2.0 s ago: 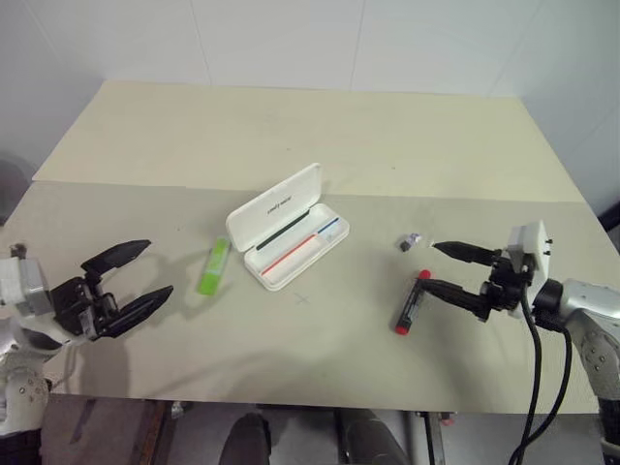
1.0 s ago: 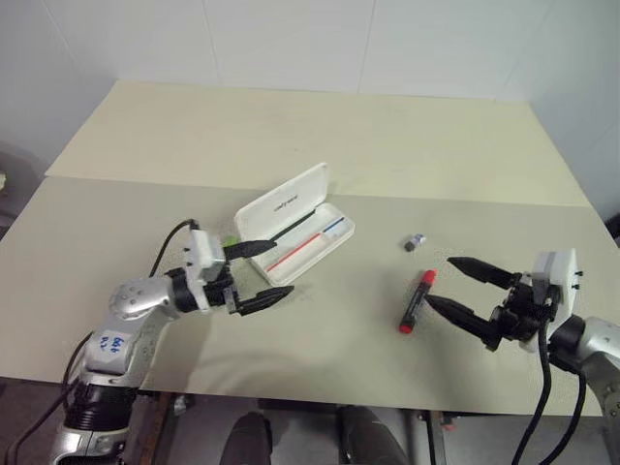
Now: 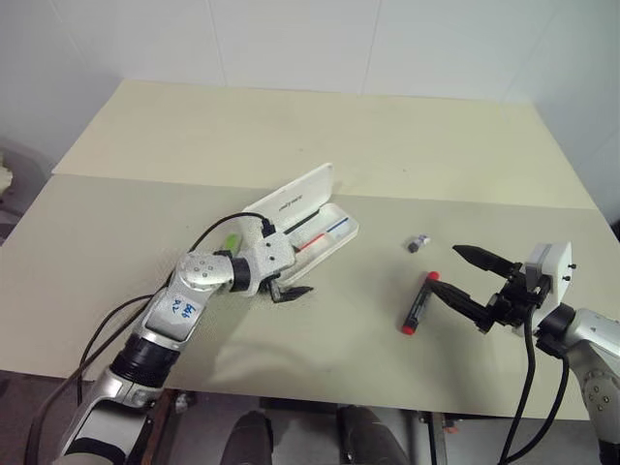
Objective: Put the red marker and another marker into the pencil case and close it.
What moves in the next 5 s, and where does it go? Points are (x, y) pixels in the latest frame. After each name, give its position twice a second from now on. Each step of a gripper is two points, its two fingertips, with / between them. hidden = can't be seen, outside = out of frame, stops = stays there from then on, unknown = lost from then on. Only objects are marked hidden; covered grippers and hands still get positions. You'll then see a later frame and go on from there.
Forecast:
white pencil case: (299, 226) (293, 224) (286, 223) (312, 267) (319, 273) (319, 269) (320, 266) (319, 265) (321, 266) (310, 267) (310, 267)
left gripper: (300, 250)/(314, 289) (287, 264)/(294, 286) (269, 278)/(273, 287) (284, 314)/(284, 321) (292, 311)/(290, 330) (297, 297)/(293, 335) (302, 287)/(297, 339) (290, 246)/(307, 306) (211, 248)/(220, 321) (202, 242)/(197, 311) (203, 244)/(198, 313)
right gripper: (452, 247)/(426, 280) (449, 248)/(423, 281) (445, 251)/(419, 284) (443, 250)/(419, 282) (445, 255)/(422, 290) (449, 260)/(428, 298) (451, 264)/(432, 305) (440, 273)/(427, 319) (442, 283)/(417, 305) (449, 296)/(413, 309) (437, 273)/(398, 281)

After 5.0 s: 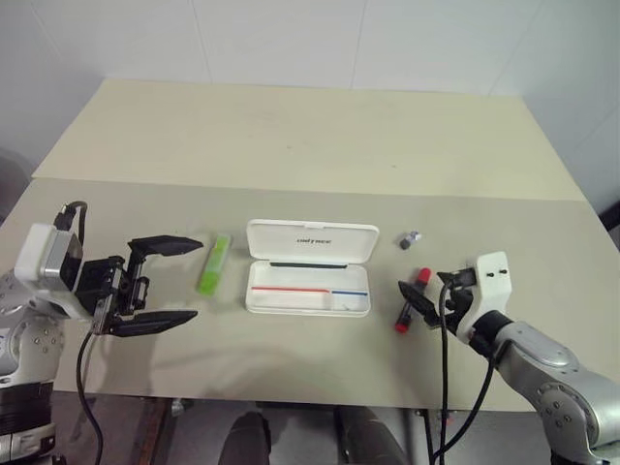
white pencil case: (310, 267) (308, 266) (313, 267) (308, 267) (302, 267) (300, 266) (295, 266) (295, 266) (295, 266) (295, 266) (306, 265)
red and black marker: (413, 300) (418, 303) (432, 309) (418, 299) (362, 296) (312, 287) (290, 277) (292, 274) (294, 270) (294, 269) (303, 269)
green highlighter: (214, 264) (212, 264) (218, 262) (212, 263) (205, 265) (203, 264) (201, 265) (201, 265) (201, 265) (201, 265) (211, 263)
small purple and grey eraser: (409, 240) (406, 239) (410, 242) (406, 239) (401, 236) (399, 235) (395, 234) (395, 234) (395, 234) (395, 234) (403, 238)
left gripper: (203, 244)/(198, 313) (210, 258)/(204, 330) (210, 257)/(206, 329) (204, 249)/(203, 318) (195, 245)/(195, 308) (190, 258)/(191, 323) (191, 268)/(190, 337) (190, 267)/(191, 335) (188, 265)/(192, 333) (193, 250)/(218, 309) (154, 251)/(197, 277)
right gripper: (437, 273)/(398, 281) (426, 282)/(397, 291) (424, 286)/(412, 290) (402, 279)/(393, 286) (339, 279)/(333, 294) (289, 271)/(285, 287) (270, 267)/(267, 283) (276, 266)/(274, 299) (282, 264)/(280, 315) (325, 248)/(324, 302) (382, 228)/(378, 285)

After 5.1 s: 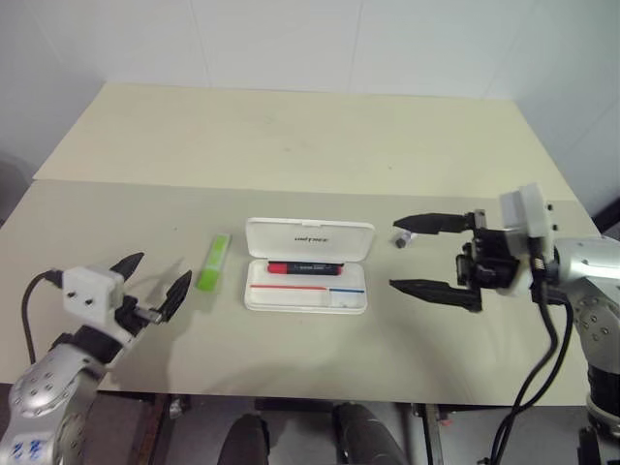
green highlighter: (213, 263) (215, 262) (220, 260) (215, 257) (182, 233) (240, 258) (297, 283) (296, 288) (296, 293) stops
left gripper: (143, 253)/(191, 270) (175, 245)/(215, 258) (201, 251)/(233, 265) (209, 252)/(226, 259) (178, 228)/(197, 234) (239, 251)/(249, 265) (299, 274)/(302, 296) (300, 271)/(302, 301) (300, 266)/(303, 306) (301, 261)/(305, 309) (298, 252)/(302, 302)
right gripper: (393, 224)/(389, 282) (406, 231)/(399, 289) (406, 233)/(394, 289) (407, 230)/(395, 285) (412, 233)/(399, 290) (418, 248)/(405, 303) (424, 262)/(411, 317) (422, 257)/(406, 312) (419, 255)/(402, 309) (416, 253)/(397, 307) (417, 249)/(397, 299)

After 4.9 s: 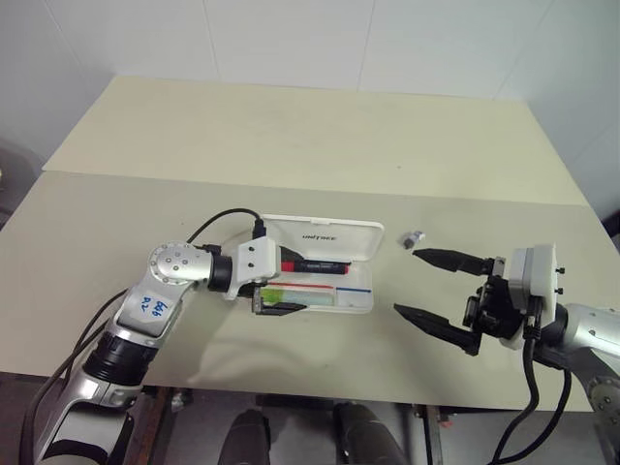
white pencil case: (316, 264) (313, 262) (304, 263) (294, 263) (281, 264) (277, 267) (279, 268) stops
red and black marker: (312, 267) (309, 264) (301, 266) (292, 266) (280, 267) stops
green highlighter: (296, 297) (293, 295) (285, 297) (277, 298) (267, 299) (264, 302) stops
small purple and grey eraser: (414, 239) (409, 237) (402, 235) (390, 233) (377, 228) (377, 219) (374, 206) (371, 193) stops
left gripper: (304, 259)/(308, 306) (271, 227)/(276, 288) (235, 214)/(236, 284) (207, 207)/(208, 277) (193, 208)/(195, 276) (193, 209)/(196, 275) (197, 210)/(201, 275) (200, 212)/(205, 275) (201, 213)/(209, 277) (201, 216)/(211, 280) (195, 217)/(207, 282)
right gripper: (412, 252)/(393, 305) (440, 235)/(414, 275) (426, 213)/(397, 236) (405, 223)/(383, 242) (390, 219)/(369, 233) (384, 219)/(370, 225) (384, 210)/(368, 222) (384, 200)/(365, 219) (380, 193)/(356, 213) (375, 189)/(348, 203) (374, 188)/(347, 201)

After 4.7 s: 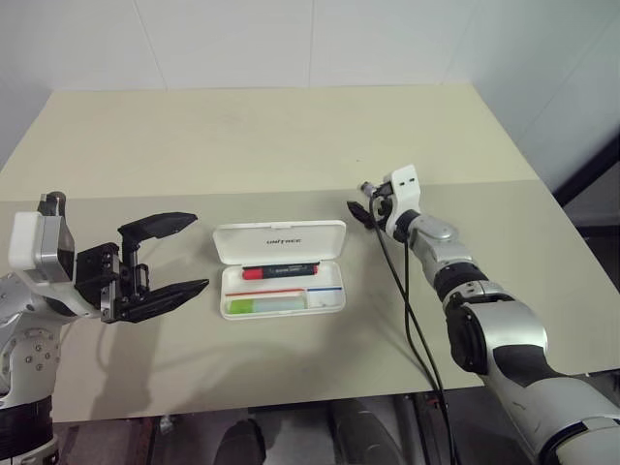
white pencil case: (281, 269) (281, 269) (281, 269) (280, 270) (275, 270) (276, 270) (276, 270) (283, 269) (292, 267) stops
red and black marker: (280, 271) (280, 271) (280, 271) (279, 271) (275, 272) (276, 272) (276, 272) (282, 271) (290, 270) stops
small purple and grey eraser: (369, 190) (369, 190) (369, 190) (368, 191) (361, 191) (357, 191) (346, 176) (335, 171) (326, 238) (331, 263) (336, 287)
left gripper: (198, 217)/(209, 281) (193, 218)/(206, 282) (189, 218)/(203, 283) (186, 217)/(202, 282) (186, 214)/(203, 279) (188, 215)/(206, 281) (192, 217)/(207, 285) (198, 226)/(201, 297) (196, 241)/(190, 311) (195, 247)/(189, 317) (193, 253)/(189, 323)
right gripper: (374, 188)/(347, 201) (373, 188)/(348, 201) (373, 189)/(350, 200) (373, 189)/(351, 197) (366, 188)/(347, 196) (361, 188)/(348, 194) (352, 178)/(344, 185) (347, 176)/(340, 184) (341, 235)/(337, 249) (342, 256)/(340, 272) (343, 276)/(343, 296)

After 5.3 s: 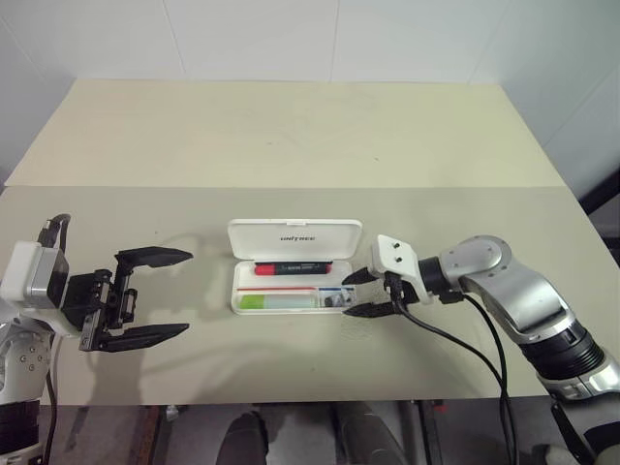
white pencil case: (294, 266) (295, 264) (302, 263) (302, 263) (309, 263) (309, 263) (308, 271) (306, 280) stops
left gripper: (193, 256)/(189, 325) (194, 247)/(191, 318) (177, 182)/(194, 236) (197, 181)/(201, 196) (231, 190)/(232, 194) (263, 201)/(264, 205) (280, 228)/(281, 232) (282, 249)/(283, 253) (283, 268)/(283, 272) (297, 259)/(297, 263) (249, 263)/(249, 270)
right gripper: (341, 283)/(342, 312) (340, 265)/(342, 314) (359, 228)/(355, 282) (378, 219)/(365, 274) (406, 232)/(392, 288) (416, 232)/(396, 286) (417, 232)/(397, 286) (416, 228)/(395, 283) (414, 226)/(392, 280) (413, 221)/(392, 274) (417, 215)/(401, 267)

